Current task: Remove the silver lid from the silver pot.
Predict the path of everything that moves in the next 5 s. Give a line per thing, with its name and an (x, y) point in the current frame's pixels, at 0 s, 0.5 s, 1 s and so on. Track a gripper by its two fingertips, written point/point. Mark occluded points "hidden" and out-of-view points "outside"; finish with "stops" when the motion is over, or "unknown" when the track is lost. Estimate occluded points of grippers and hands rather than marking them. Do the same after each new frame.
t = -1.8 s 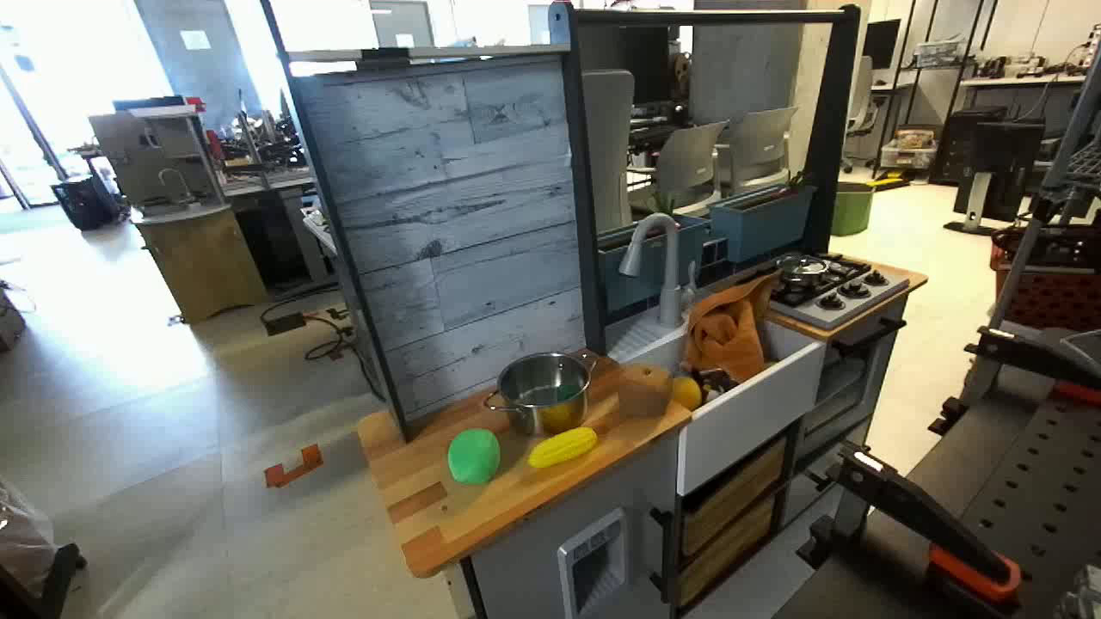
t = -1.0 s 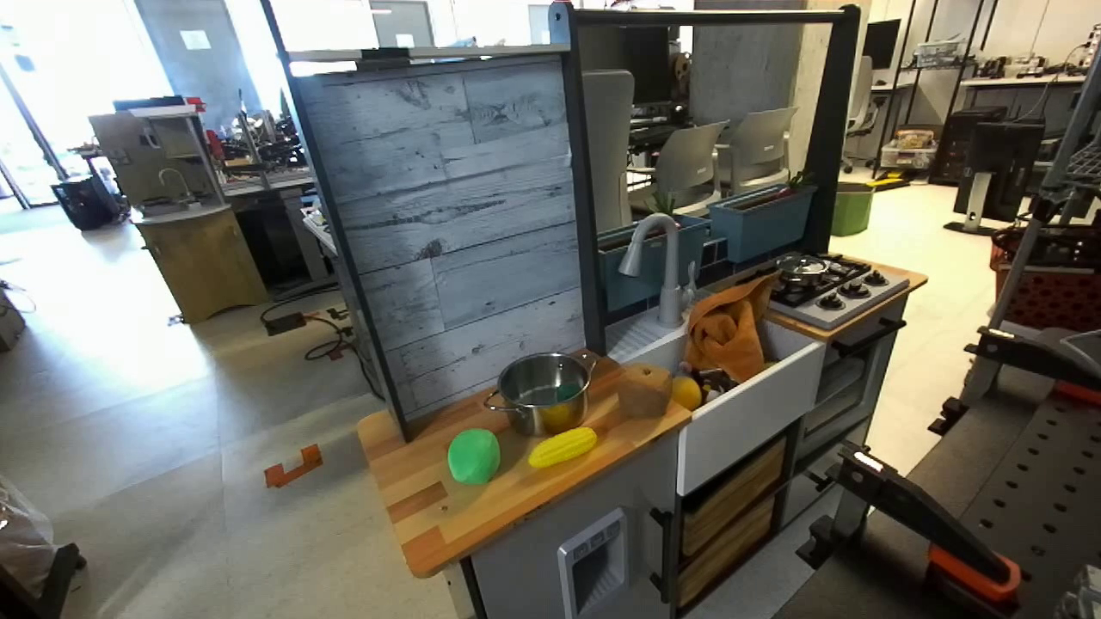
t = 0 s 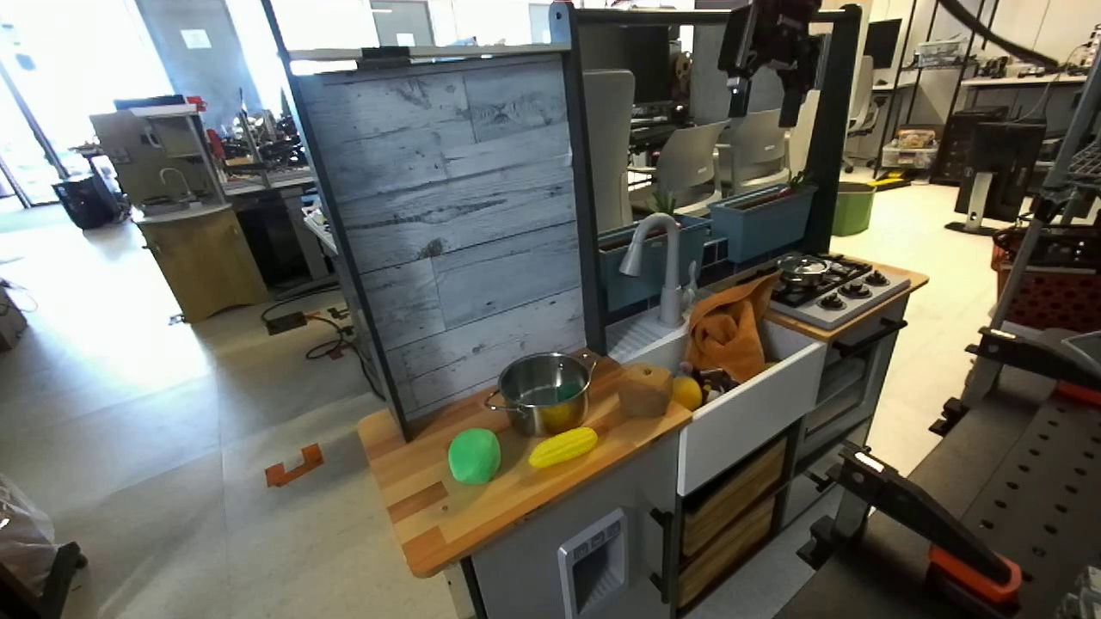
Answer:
gripper: (786, 127)/(740, 120) (778, 170)/(730, 164) (802, 194)/(754, 187) (811, 223)/(762, 215) (808, 234)/(759, 224) (821, 243)/(772, 234) (845, 245)/(797, 237) (851, 253)/(804, 245) (838, 257)/(791, 249) stops

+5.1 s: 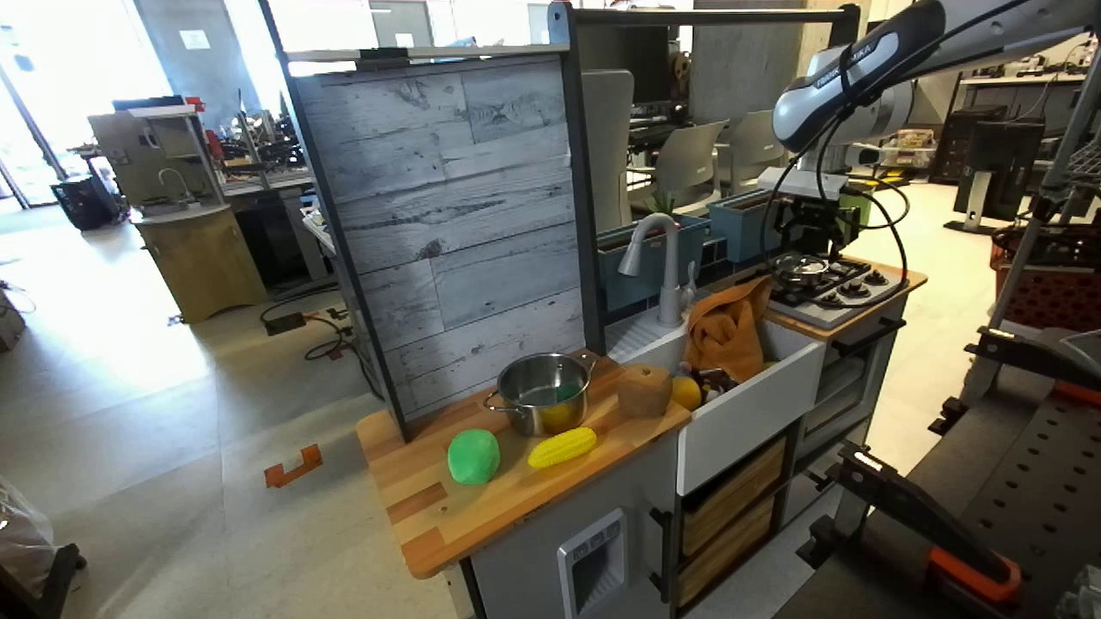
gripper: (832, 261)/(788, 251) (840, 265)/(797, 254) (856, 268)/(818, 255) (833, 247)/(802, 228) (835, 261)/(807, 244) (837, 269)/(811, 252) (837, 269)/(812, 253) (836, 270)/(811, 252) (837, 282)/(813, 263) (824, 279)/(813, 268) (816, 270)/(815, 269)

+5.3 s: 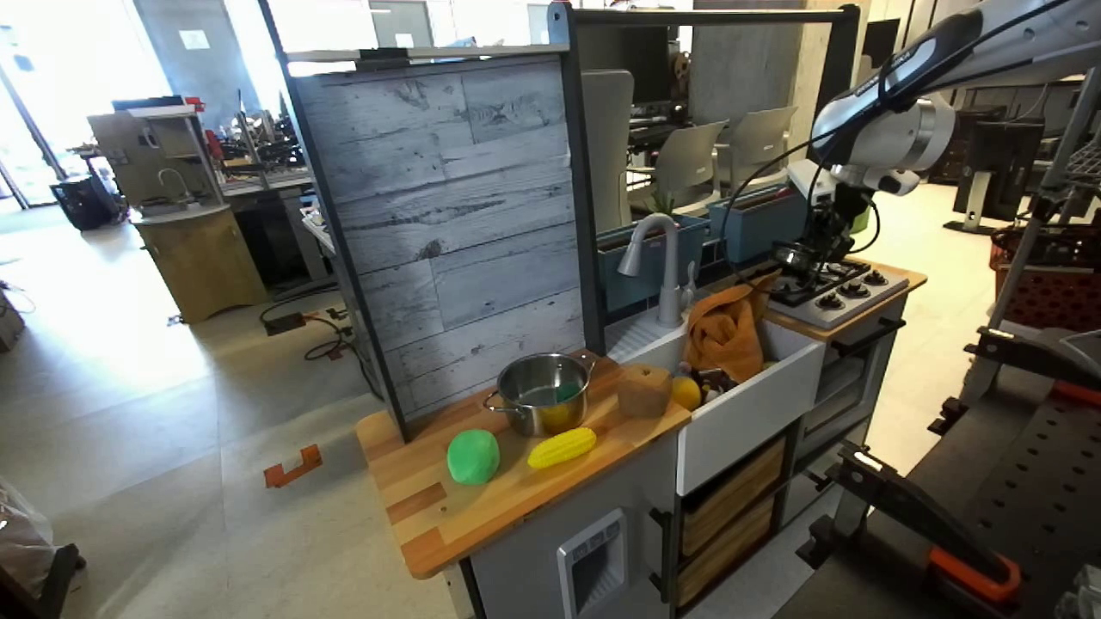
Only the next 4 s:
small silver lid: (796, 249) (800, 241) (823, 258) (848, 277) (854, 287) (852, 287) (853, 288) (861, 296) (867, 304)
gripper: (817, 265)/(817, 265) (820, 249)/(820, 249) (830, 234)/(830, 234) (857, 263)/(857, 263) (863, 275)/(863, 275) (863, 275)/(863, 275) (863, 279)/(862, 274) (867, 288)/(859, 272) (878, 310)/(859, 282)

